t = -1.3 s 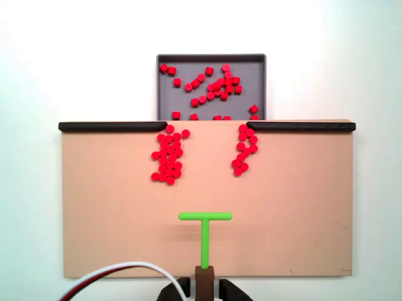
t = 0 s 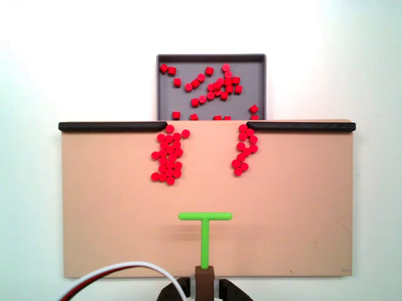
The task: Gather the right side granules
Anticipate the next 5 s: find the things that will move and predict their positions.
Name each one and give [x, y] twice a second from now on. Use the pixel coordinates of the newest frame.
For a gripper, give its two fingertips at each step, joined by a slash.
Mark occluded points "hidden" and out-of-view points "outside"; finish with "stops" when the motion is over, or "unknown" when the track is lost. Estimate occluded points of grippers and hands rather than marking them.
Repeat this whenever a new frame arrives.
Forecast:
green T-shaped pusher with brown handle: [205, 253] [205, 253] [205, 253] [209, 252] [254, 238] [303, 238] [320, 234] [325, 225] [319, 211] [313, 197] [306, 184]
black robot gripper: [192, 278]/[217, 280] [192, 278]/[217, 280] [192, 278]/[217, 280] [196, 277]/[221, 279] [246, 265]/[270, 263] [304, 268]/[328, 260] [331, 261]/[348, 245] [345, 250]/[355, 226] [338, 234]/[348, 211] [332, 218]/[340, 196] [325, 204]/[332, 182]

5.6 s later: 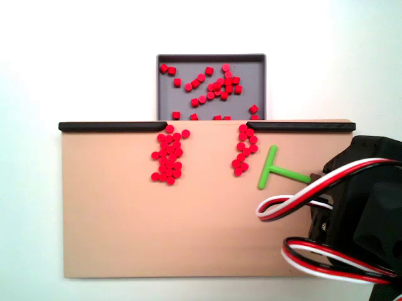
green T-shaped pusher with brown handle: [296, 176] [297, 174] [288, 168] [281, 166] [277, 167] [268, 168] [259, 166] [256, 164] [255, 163] [280, 164] [231, 221]
cluster of red granules: [244, 149] [244, 149] [244, 149] [242, 149] [239, 149] [233, 151] [224, 151] [220, 151] [218, 150] stops
black robot gripper: [314, 196]/[322, 174] [315, 194]/[323, 173] [304, 190]/[312, 169] [296, 187]/[305, 166] [292, 188]/[300, 167] [283, 189]/[291, 168] [274, 187]/[282, 166] [271, 186]/[279, 164] [270, 184]/[279, 163] [292, 197]/[312, 175] [224, 251]/[249, 246]

